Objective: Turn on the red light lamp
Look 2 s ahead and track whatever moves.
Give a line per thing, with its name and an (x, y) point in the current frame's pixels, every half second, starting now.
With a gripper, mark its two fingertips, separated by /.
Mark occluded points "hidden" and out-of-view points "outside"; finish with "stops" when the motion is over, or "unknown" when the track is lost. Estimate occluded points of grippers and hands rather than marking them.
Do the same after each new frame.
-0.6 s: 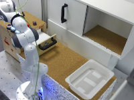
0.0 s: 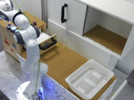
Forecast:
gripper: (9, 18)/(6, 19) (7, 19)/(7, 19) (8, 21)/(8, 21) (9, 21)/(9, 21) (9, 22)/(9, 22)

